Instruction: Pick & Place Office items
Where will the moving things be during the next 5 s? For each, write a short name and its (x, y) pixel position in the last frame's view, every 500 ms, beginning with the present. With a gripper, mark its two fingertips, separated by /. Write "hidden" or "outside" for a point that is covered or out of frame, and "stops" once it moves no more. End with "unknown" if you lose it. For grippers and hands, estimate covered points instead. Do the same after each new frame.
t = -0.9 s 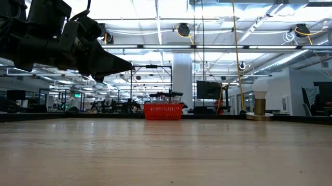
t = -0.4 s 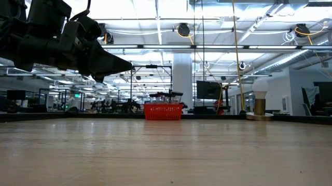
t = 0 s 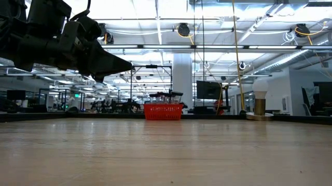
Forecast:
robot's left gripper: (132, 66)/(132, 64) (131, 64)/(130, 63) (131, 64)/(130, 62) (138, 69)/(138, 68) (126, 52)/(126, 52) (113, 51)/(113, 50) (99, 55)/(99, 55) (88, 58)/(89, 58) stops
robot's right gripper: outside outside outside (267, 75)/(265, 75) (228, 71)/(228, 71) (242, 64)/(242, 64) (251, 56)/(251, 56) (249, 69)/(249, 69) (249, 65)/(249, 65) stops

